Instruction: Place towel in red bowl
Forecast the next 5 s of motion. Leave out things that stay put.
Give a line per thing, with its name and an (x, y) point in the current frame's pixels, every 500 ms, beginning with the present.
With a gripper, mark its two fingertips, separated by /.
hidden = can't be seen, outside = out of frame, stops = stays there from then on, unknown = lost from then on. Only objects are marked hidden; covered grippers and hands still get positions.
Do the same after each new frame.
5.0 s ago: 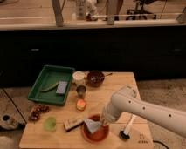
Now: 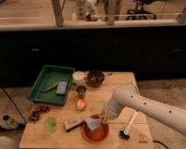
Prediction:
gray towel: (93, 123) (93, 123) (93, 123) (93, 123) (93, 123) (93, 123) (92, 124) (95, 127) stops
robot's right gripper: (103, 123)/(100, 119) (103, 123)/(100, 119) (103, 122)/(101, 119) (102, 122)/(100, 119) (103, 122)/(100, 119) (104, 125)/(98, 117) (109, 130)/(94, 112) (109, 130)/(95, 112) (110, 130)/(95, 112) stops

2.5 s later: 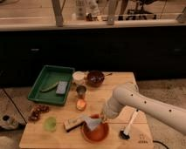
gray towel: (93, 123) (92, 124) (95, 127) stops
robot's right gripper: (104, 125)/(98, 117) (109, 130)/(94, 112) (109, 130)/(95, 112) (110, 130)/(95, 112) stops

